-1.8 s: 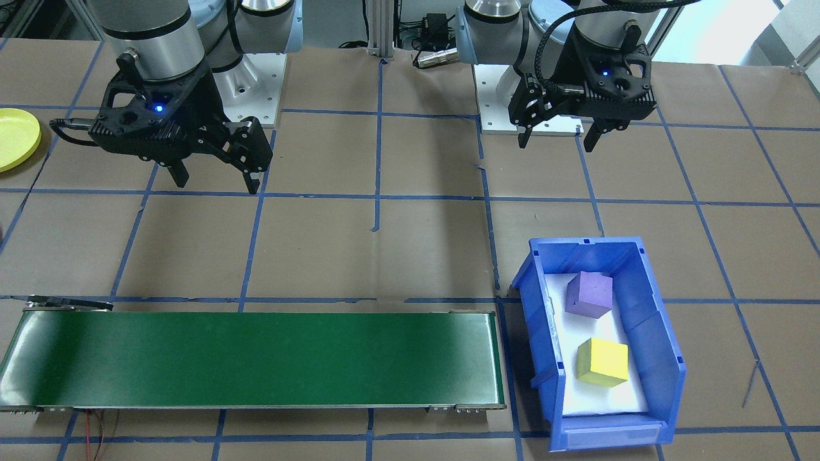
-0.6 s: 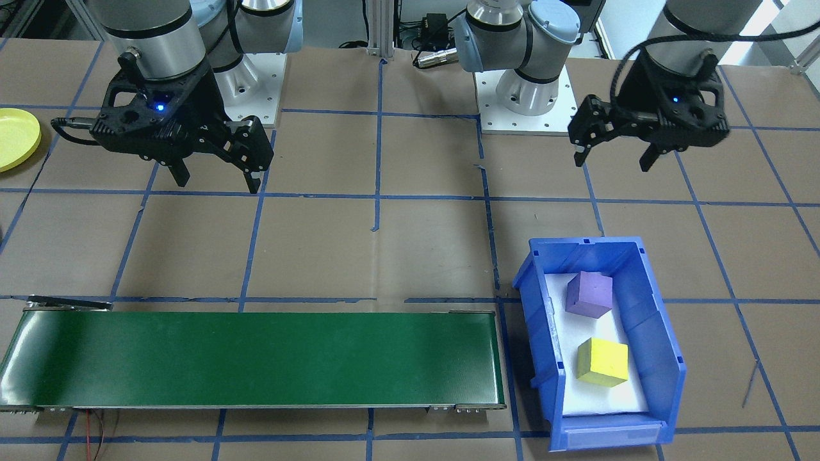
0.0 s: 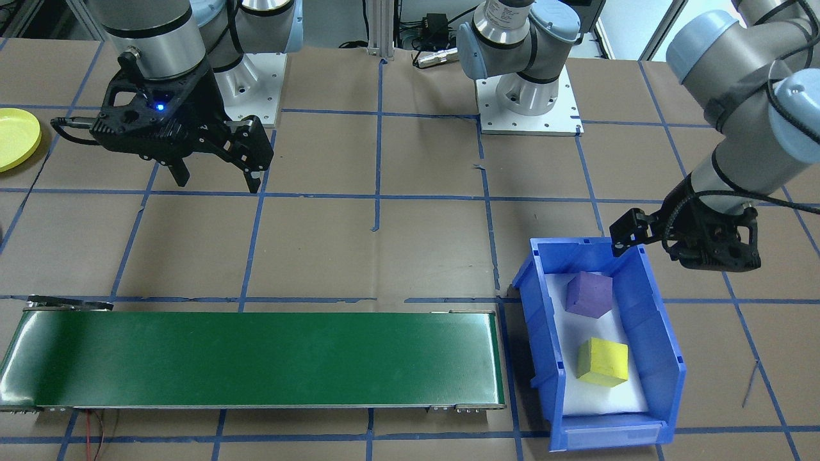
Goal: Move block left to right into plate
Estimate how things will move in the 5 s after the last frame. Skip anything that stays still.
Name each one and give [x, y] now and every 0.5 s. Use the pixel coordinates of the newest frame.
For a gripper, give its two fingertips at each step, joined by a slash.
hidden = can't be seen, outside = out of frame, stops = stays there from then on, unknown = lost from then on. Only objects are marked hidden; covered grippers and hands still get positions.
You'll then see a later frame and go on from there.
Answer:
purple cube: [589, 295] [589, 295] [589, 295] [591, 295] [594, 296] [598, 297] [593, 293] [577, 284] [527, 304] [466, 335] [434, 343]
right gripper: [615, 254]/[666, 262] [605, 265]/[649, 280] [590, 278]/[632, 294] [582, 286]/[623, 303] [582, 289]/[623, 306] [583, 293]/[624, 309] [574, 290]/[619, 304] [554, 279]/[606, 287] [502, 295]/[555, 304] [440, 321]/[492, 332] [449, 326]/[515, 334]

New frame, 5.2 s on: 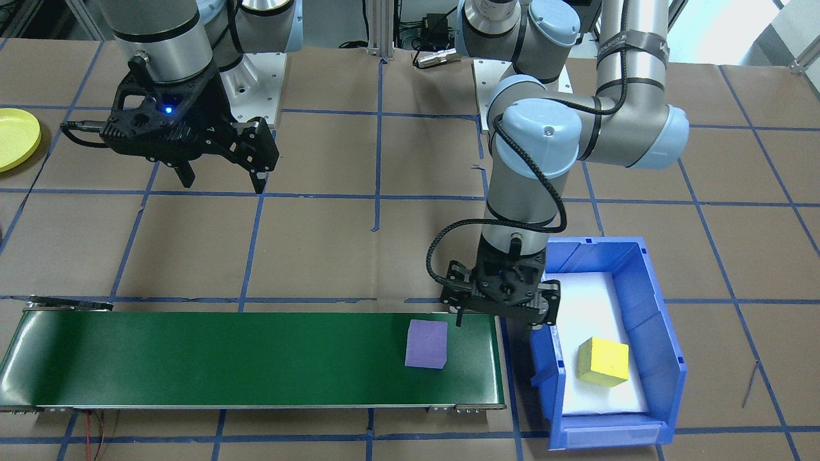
purple cube: [427, 343] [406, 343] [387, 344] [367, 344] [347, 344] [326, 344] [306, 344] [285, 344] [265, 344] [245, 344] [225, 344]
yellow cube: [602, 361] [602, 361] [602, 361] [602, 361] [597, 355] [583, 339] [569, 324] [544, 318] [496, 336] [478, 345] [462, 351]
left gripper: [188, 186]/[260, 192] [180, 188]/[251, 196] [132, 193]/[204, 201] [79, 199]/[152, 207] [45, 202]/[119, 211] outside outside outside [26, 287]/[38, 277] [54, 289]/[76, 275] [74, 296]/[104, 280]
right gripper: [459, 325]/[530, 332] [587, 338]/[660, 350] [595, 343]/[659, 358] [586, 348]/[642, 364] [575, 345]/[625, 361] [560, 330]/[612, 344] [545, 314]/[598, 327] [521, 309]/[573, 322] [476, 326]/[523, 344] [469, 327]/[523, 350] [469, 313]/[531, 338]

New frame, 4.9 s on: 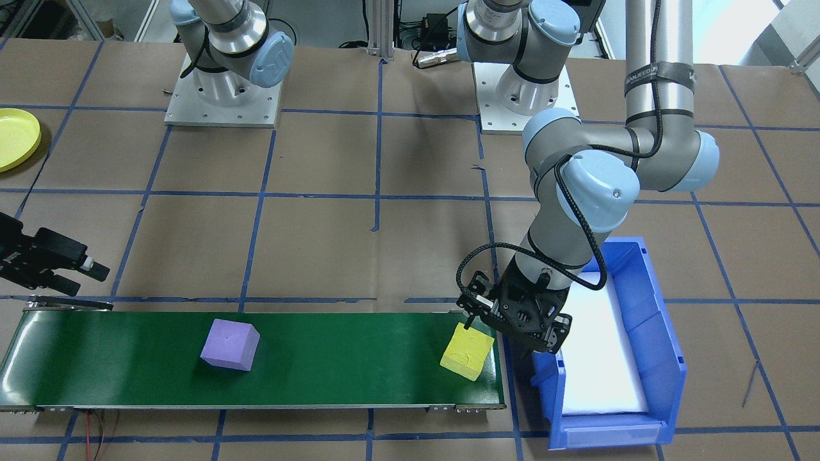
purple cube: [229, 344] [208, 344] [188, 344] [168, 344] [150, 344] [131, 344] [107, 343] [83, 339] hidden hidden hidden
yellow cube: [466, 351] [446, 351] [427, 351] [406, 351] [386, 351] [366, 351] [345, 351] [325, 351] [305, 352] [286, 352] [266, 352]
left gripper: [78, 291]/[108, 274] [59, 315]/[89, 301] [40, 339]/[71, 327] [46, 348]/[75, 341] [78, 342]/[102, 343] [110, 336]/[129, 345] [115, 330]/[131, 342] [92, 325]/[106, 337] outside outside outside
right gripper: [466, 327]/[528, 353] [478, 265]/[540, 285] [489, 204]/[552, 216] [492, 170]/[556, 178] [488, 165]/[551, 173] [483, 159]/[546, 168] [481, 156]/[545, 165] [487, 156]/[552, 165] [501, 156]/[567, 164] [515, 156]/[582, 163] [515, 156]/[583, 163]

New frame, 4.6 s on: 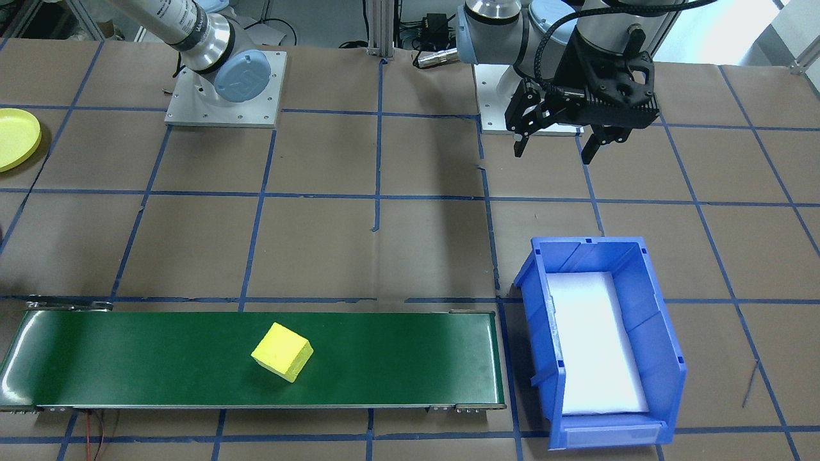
yellow cube: [282, 352] [261, 352] [241, 352] [220, 352] [200, 352] [179, 352] [162, 354] [146, 355] hidden hidden hidden
left gripper: outside outside outside outside outside [118, 314]/[137, 323] [127, 326]/[148, 340] [140, 344]/[165, 365] outside outside outside
right gripper: [518, 156]/[586, 163] [515, 156]/[583, 163] [512, 156]/[580, 164] [510, 156]/[578, 163] [511, 153]/[579, 161] [512, 151]/[580, 158] [508, 148]/[576, 157] [500, 144]/[569, 155] [501, 140]/[571, 152] [505, 135]/[575, 148] [508, 132]/[578, 145]

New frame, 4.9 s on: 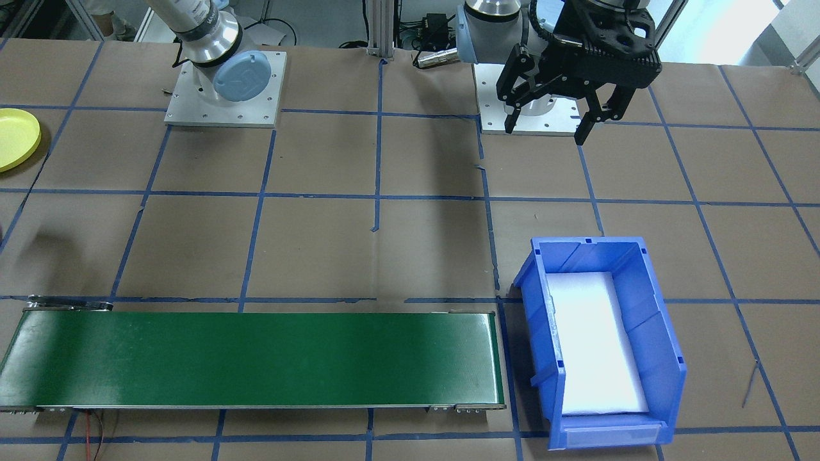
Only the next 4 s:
left gripper: outside outside outside outside outside outside [131, 120]/[199, 125] [149, 127]/[218, 134] [167, 135]/[238, 143]
right gripper: [507, 132]/[578, 145] [508, 134]/[579, 148] [509, 136]/[581, 151] [517, 135]/[590, 149] [548, 120]/[624, 127] [546, 118]/[621, 124] [541, 118]/[614, 125] [532, 120]/[603, 130] [522, 123]/[592, 135]

